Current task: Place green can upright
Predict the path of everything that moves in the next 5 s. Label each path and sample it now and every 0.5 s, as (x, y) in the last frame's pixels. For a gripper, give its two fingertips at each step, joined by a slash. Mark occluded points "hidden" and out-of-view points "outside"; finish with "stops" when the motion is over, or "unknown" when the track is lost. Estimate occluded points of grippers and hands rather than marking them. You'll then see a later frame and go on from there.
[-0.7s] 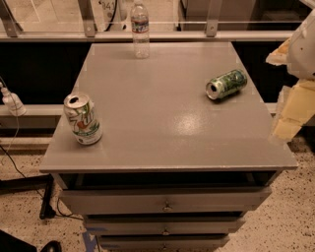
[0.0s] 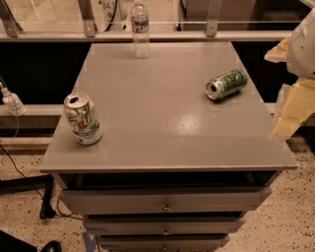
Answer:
green can: (226, 85) (226, 85) (226, 85) (226, 85) (226, 85) (226, 85) (226, 83) (224, 78) (221, 68) (215, 61) (204, 60)
robot gripper: (274, 139)/(265, 58) (265, 126)/(254, 53) (256, 112)/(243, 48) (247, 103)/(233, 47) (240, 104)/(222, 51) (232, 104)/(214, 58) (226, 99)/(212, 66) (221, 91)/(212, 67) (215, 80)/(211, 55) (207, 71)/(207, 46) (194, 66)/(199, 46)

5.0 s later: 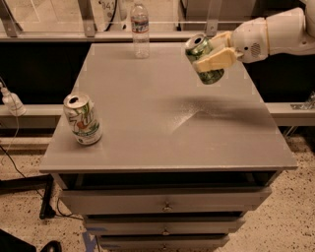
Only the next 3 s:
green can: (204, 60) (199, 72) (199, 78) (201, 81) (204, 84) (205, 83) (206, 81)
robot gripper: (194, 66)/(199, 46) (189, 78)/(196, 58) (189, 83)/(198, 64) (192, 86)/(202, 68) (195, 88)/(206, 72) (199, 91)/(209, 68) (203, 94)/(213, 65)

